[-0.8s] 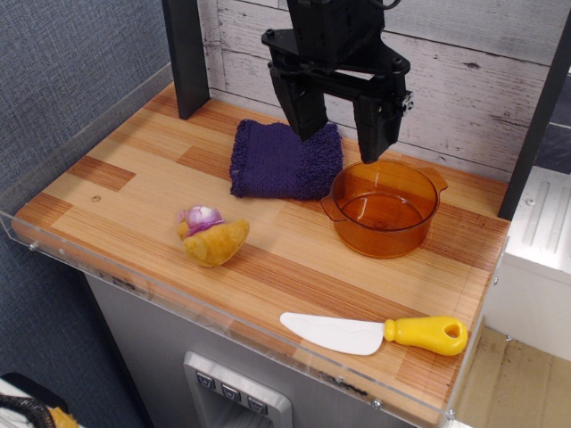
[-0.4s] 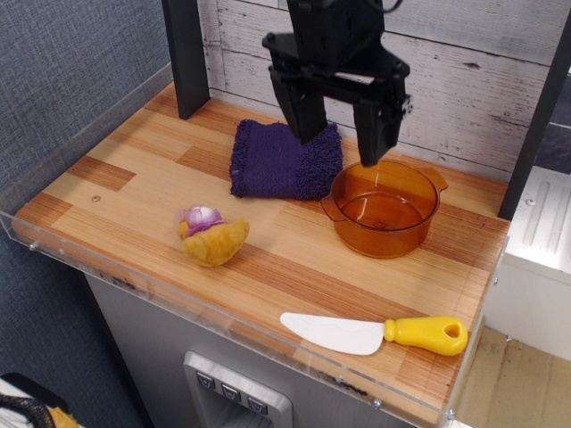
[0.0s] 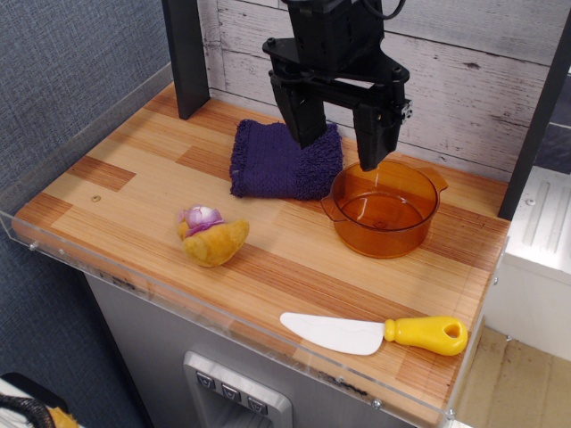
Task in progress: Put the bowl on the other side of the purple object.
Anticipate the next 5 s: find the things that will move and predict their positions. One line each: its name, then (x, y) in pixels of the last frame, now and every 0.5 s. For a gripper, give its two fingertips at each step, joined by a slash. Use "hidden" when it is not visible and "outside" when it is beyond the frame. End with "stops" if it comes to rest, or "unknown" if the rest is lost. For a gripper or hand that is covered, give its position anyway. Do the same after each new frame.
transparent orange bowl: (384, 208) (384, 208) (384, 208) (384, 208) (384, 208) (384, 208) (385, 207) (386, 206) (381, 186) (313, 163) (206, 160)
black gripper: (311, 143)/(368, 169) (329, 154)/(386, 182) (381, 159)/(433, 194) (405, 167)/(451, 207) (408, 183)/(451, 227) (407, 213)/(446, 258) (407, 230)/(434, 262) (408, 244)/(422, 259) (408, 234)/(413, 239) (347, 205)/(353, 210) (246, 194)/(252, 198)

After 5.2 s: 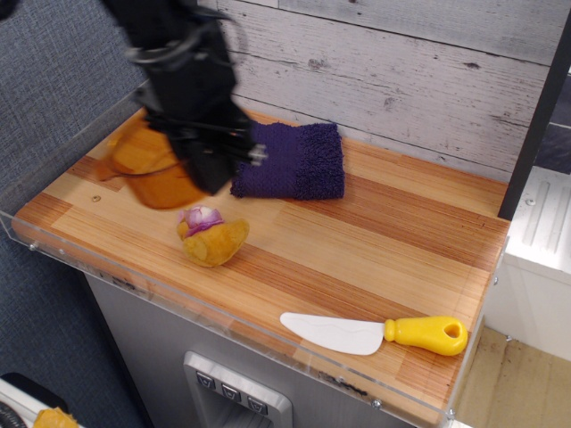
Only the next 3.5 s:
transparent orange bowl: (163, 160) (141, 144) (161, 139) (158, 151) (146, 163) (138, 169) stops
black gripper: (205, 190)/(211, 193) (183, 169)/(189, 172) (200, 159)/(205, 162) (193, 173)/(198, 175) (174, 177)/(190, 181) (161, 167)/(191, 175) (170, 129)/(208, 140) (175, 105)/(215, 118)

